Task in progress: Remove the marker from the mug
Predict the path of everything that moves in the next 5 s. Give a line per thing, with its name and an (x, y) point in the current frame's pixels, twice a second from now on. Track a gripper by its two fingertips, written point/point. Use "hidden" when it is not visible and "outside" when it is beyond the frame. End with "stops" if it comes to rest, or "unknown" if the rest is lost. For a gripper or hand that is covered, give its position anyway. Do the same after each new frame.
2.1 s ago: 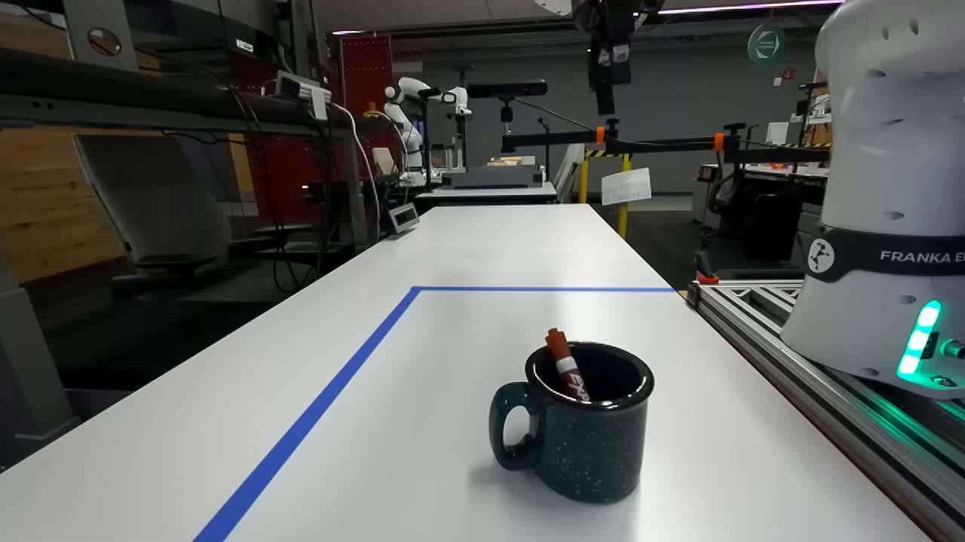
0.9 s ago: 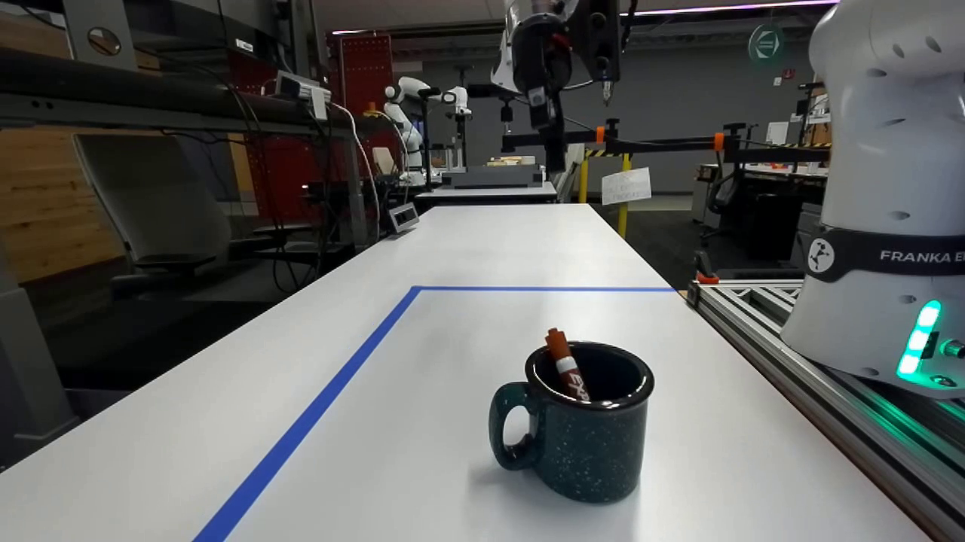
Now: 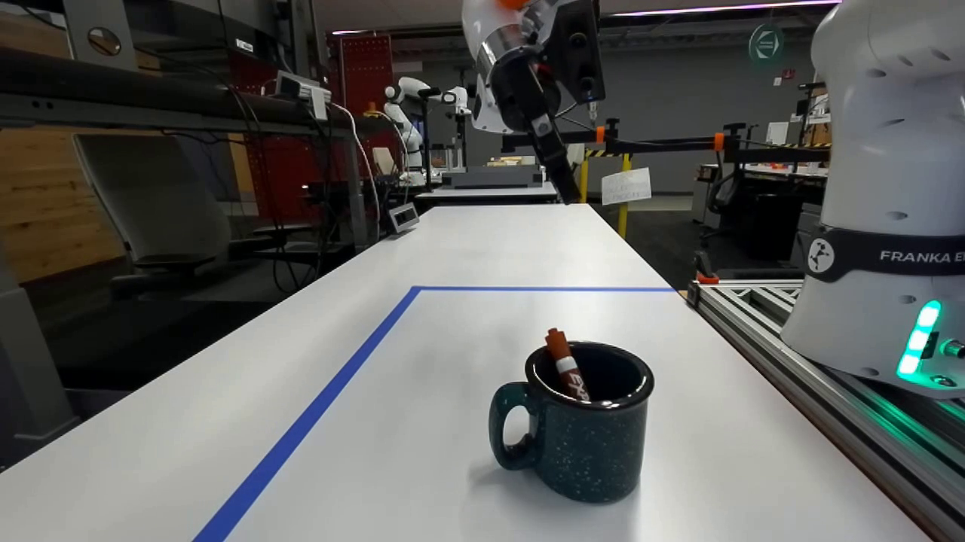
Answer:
gripper: (574, 201)/(559, 160) (557, 237)/(519, 205) (556, 240)/(518, 209) (563, 248)/(511, 212) (565, 238)/(489, 204) (587, 246)/(507, 233) (601, 264)/(523, 266) (595, 286)/(517, 296) (590, 305)/(513, 321) (582, 321)/(540, 332) (579, 322)/(549, 332)

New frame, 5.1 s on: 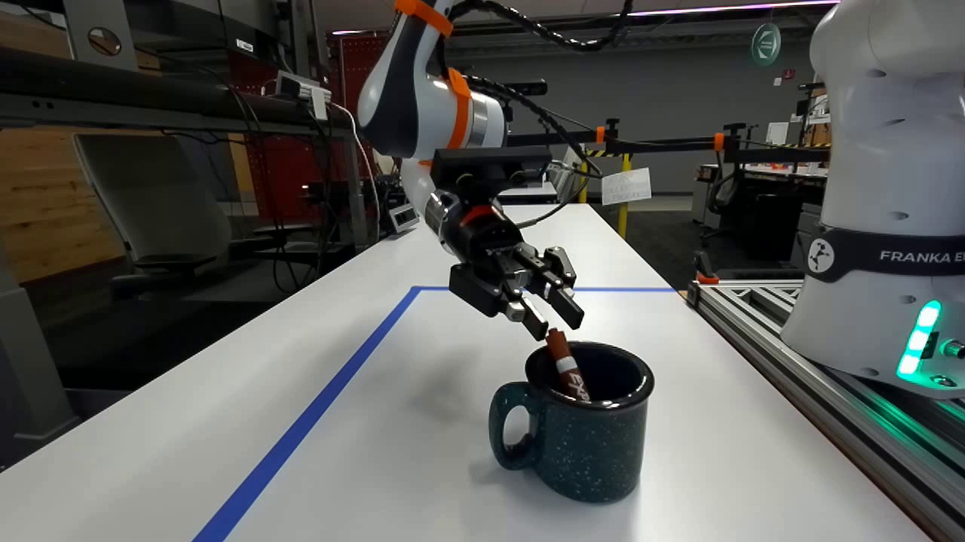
brown Expo marker: (581, 394) (575, 393) (560, 371) (534, 317) (527, 267) (520, 308) (512, 349) (515, 362) (522, 366) (467, 384) (404, 397)
gripper: (581, 322)/(550, 332) (576, 330)/(558, 337) (556, 316)/(542, 320) (535, 257)/(520, 257) (537, 208)/(522, 206) (534, 261)/(520, 259) (525, 311)/(512, 309) (526, 323)/(513, 322) (520, 332)/(505, 334) (496, 355)/(451, 371) (466, 299)/(420, 327)

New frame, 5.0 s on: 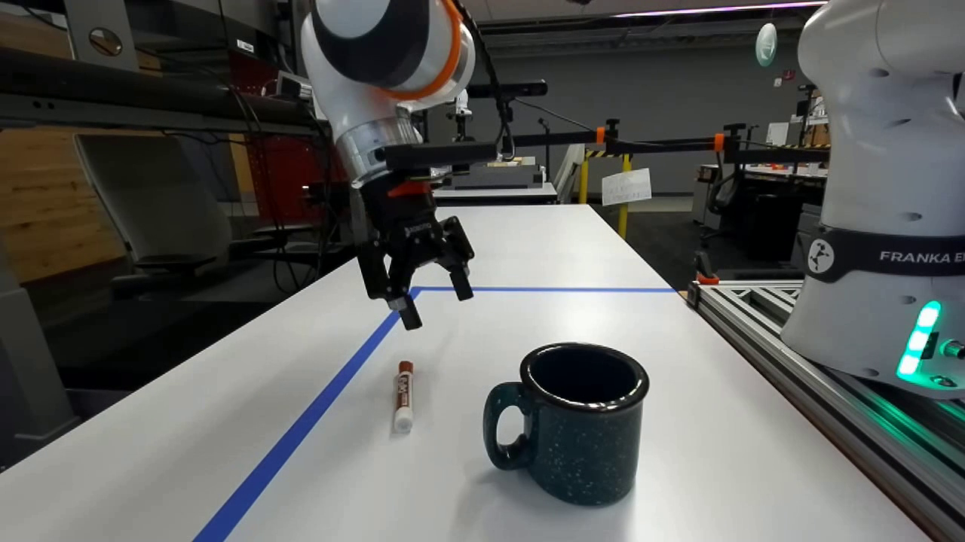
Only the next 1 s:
brown Expo marker: (404, 397) (346, 403) (296, 411)
gripper: (466, 299)/(420, 327) (460, 253)/(430, 289) (464, 250)/(435, 286)

